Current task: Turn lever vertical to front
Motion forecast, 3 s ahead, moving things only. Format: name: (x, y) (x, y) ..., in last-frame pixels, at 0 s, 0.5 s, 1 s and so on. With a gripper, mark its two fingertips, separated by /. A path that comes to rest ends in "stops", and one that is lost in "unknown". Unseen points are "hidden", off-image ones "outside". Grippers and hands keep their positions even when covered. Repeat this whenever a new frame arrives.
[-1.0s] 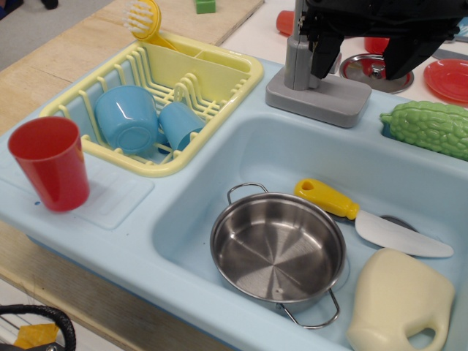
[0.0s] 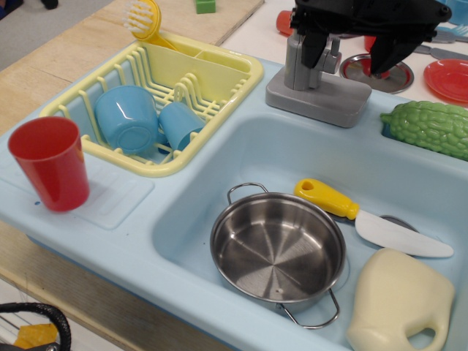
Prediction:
black robot gripper: (308, 67)/(377, 73) (318, 59)/(384, 68) (325, 56)/(357, 60) (327, 57)/(344, 59) (318, 87)/(332, 88) (306, 125)/(320, 125) (299, 147)/(312, 147)

